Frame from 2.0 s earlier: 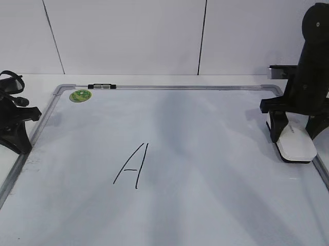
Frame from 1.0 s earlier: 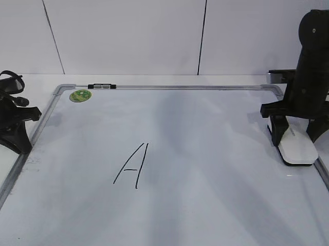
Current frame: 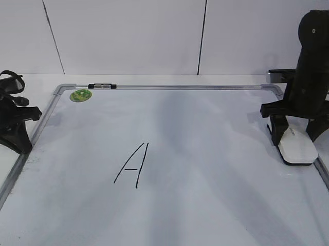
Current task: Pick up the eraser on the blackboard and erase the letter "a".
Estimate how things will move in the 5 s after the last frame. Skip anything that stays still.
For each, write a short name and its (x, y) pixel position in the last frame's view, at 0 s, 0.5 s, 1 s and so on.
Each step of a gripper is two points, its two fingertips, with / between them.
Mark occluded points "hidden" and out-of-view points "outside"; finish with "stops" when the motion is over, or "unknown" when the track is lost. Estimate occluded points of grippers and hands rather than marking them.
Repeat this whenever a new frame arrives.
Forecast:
left gripper: (21, 154)/(27, 153) (21, 153)/(27, 153) (21, 153)/(27, 153) (21, 153)/(27, 153) (21, 153)/(27, 153) (14, 139)/(22, 138) (5, 117)/(15, 117) (0, 100)/(9, 101) outside outside outside
right gripper: (275, 146)/(313, 142) (277, 146)/(314, 141) (279, 146)/(315, 141) (275, 128)/(310, 126) (271, 110)/(303, 109) (270, 101)/(301, 101) (269, 94)/(300, 95) (271, 85)/(303, 86) outside outside outside

